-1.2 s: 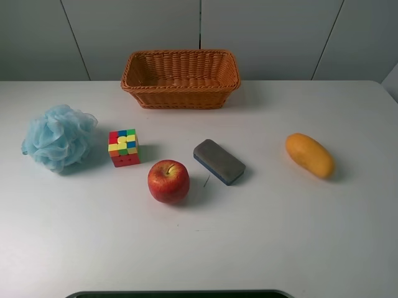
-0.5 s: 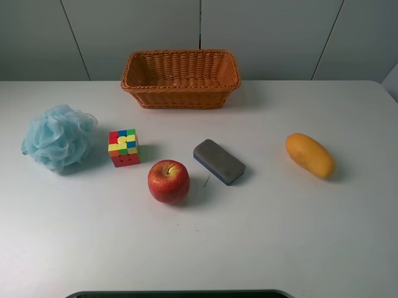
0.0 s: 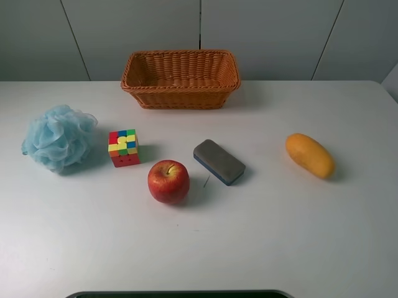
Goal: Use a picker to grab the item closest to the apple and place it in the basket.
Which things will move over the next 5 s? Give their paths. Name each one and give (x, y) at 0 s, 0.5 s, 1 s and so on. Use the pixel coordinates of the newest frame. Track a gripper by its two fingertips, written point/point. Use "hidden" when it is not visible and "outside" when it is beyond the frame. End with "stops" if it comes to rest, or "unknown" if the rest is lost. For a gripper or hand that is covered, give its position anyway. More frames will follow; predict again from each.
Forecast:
grey and blue board eraser: (219, 162) (219, 162) (219, 162) (219, 162) (219, 162) (219, 162) (219, 162) (218, 164) (211, 141) (201, 103) (190, 50)
black robot gripper: outside (375, 117)/(380, 114) (273, 123)/(280, 119) (221, 140)/(245, 121) (204, 159)/(234, 132) (200, 169)/(230, 144) (202, 177)/(230, 151) (207, 176)/(227, 157) (203, 149)/(218, 134) (193, 110)/(210, 96) (180, 54)/(198, 43)

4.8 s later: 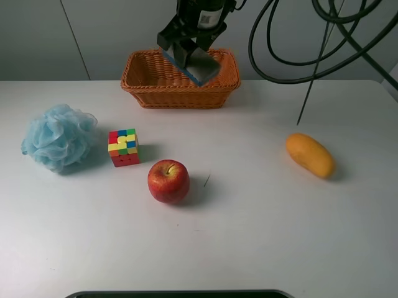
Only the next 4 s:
grey and blue board eraser: (191, 62) (187, 31) (183, 56) (183, 66) (180, 83) stops
black robot gripper: (182, 68)/(199, 55) (177, 33)/(195, 24) (175, 58)/(192, 51) (174, 65)/(193, 57) (176, 52)/(206, 38) (192, 22)/(221, 6) outside outside outside

